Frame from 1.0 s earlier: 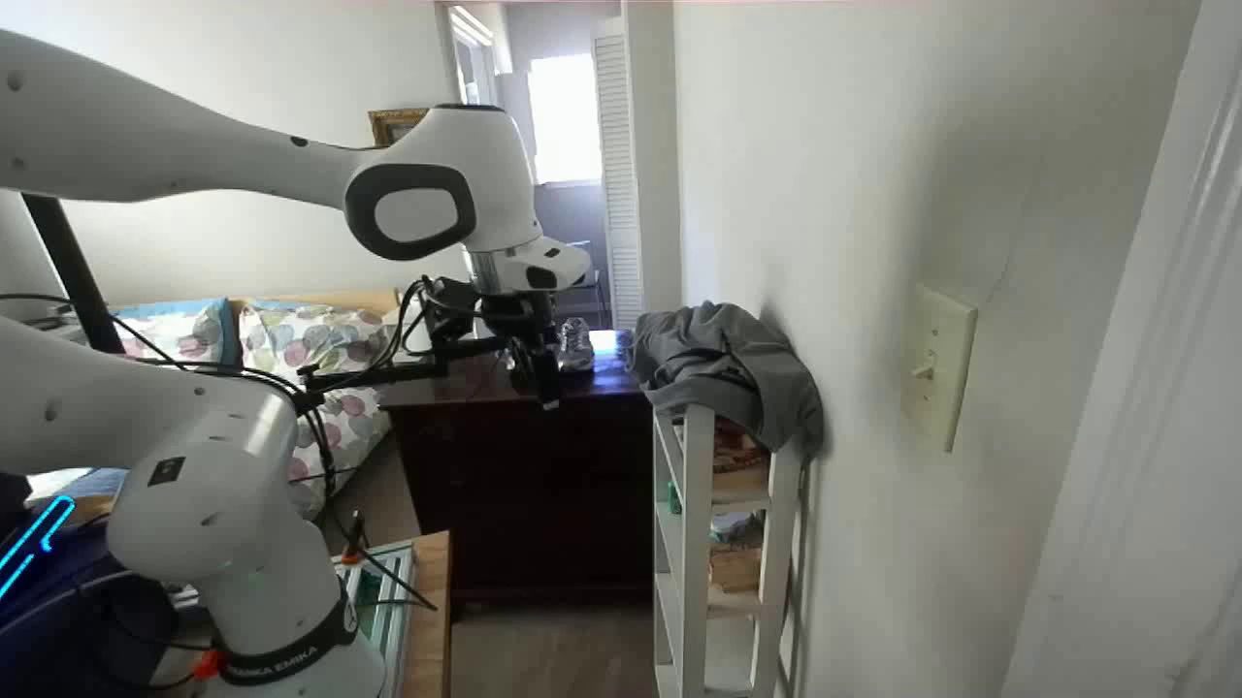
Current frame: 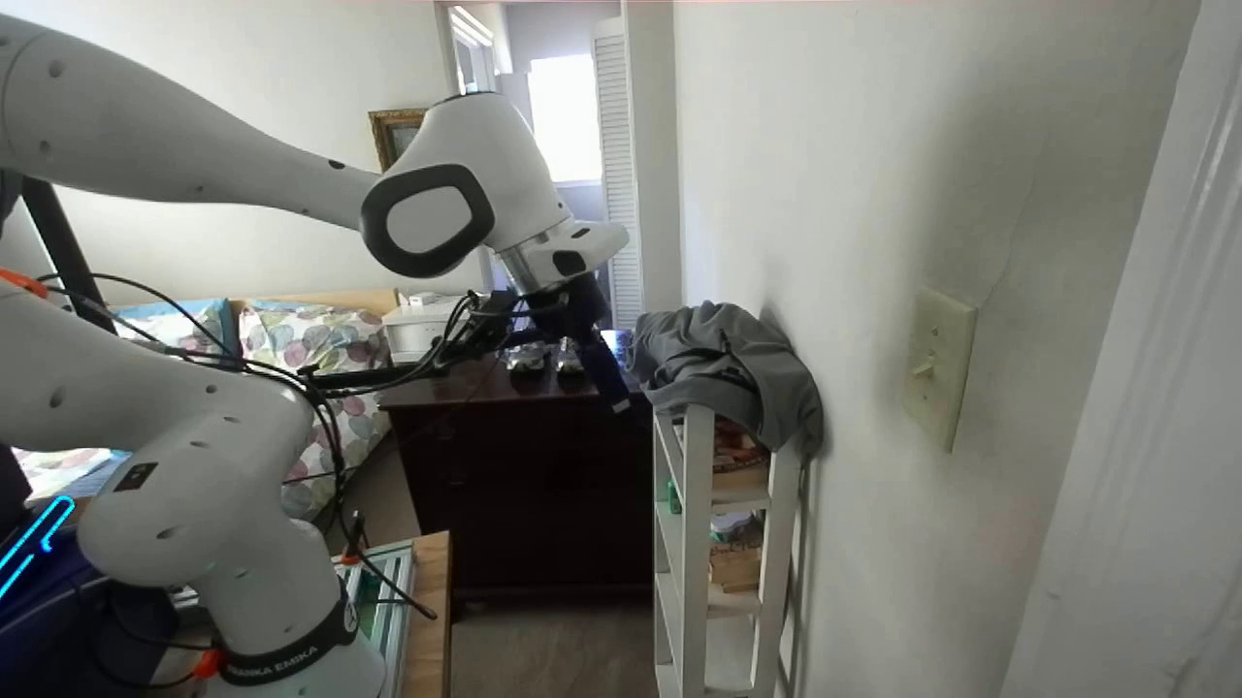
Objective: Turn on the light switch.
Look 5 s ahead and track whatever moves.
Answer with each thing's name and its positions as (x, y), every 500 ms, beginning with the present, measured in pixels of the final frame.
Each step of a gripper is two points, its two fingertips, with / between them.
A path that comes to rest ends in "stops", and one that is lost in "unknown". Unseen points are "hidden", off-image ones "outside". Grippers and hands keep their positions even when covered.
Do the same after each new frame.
gripper: (630, 424)/(615, 395) (704, 437)/(690, 404) (756, 445)/(748, 424) (802, 428)/(802, 428) (812, 432)/(811, 430) (845, 434)/(844, 432) (891, 405)/(889, 403) (913, 394)/(911, 392) (912, 392)/(910, 390) (901, 325)/(899, 324) (800, 319)/(800, 318)

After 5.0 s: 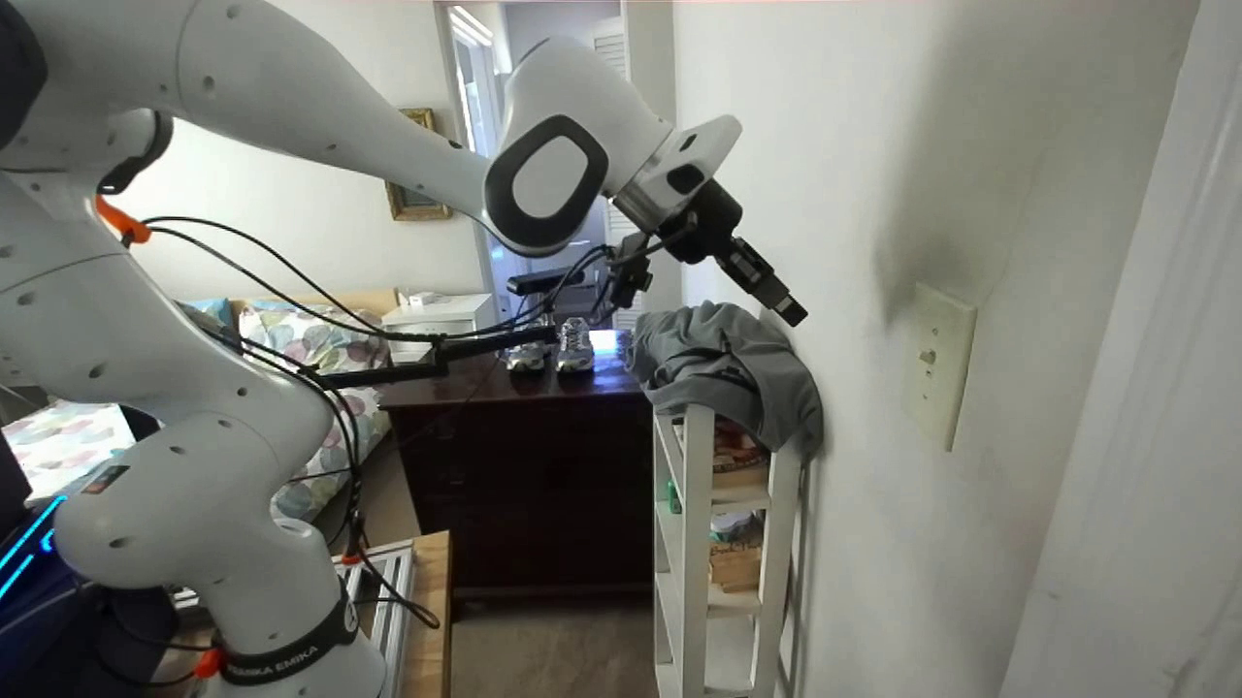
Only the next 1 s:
gripper: (800, 319)/(800, 318) (727, 304)/(727, 303) (701, 279)/(701, 277)

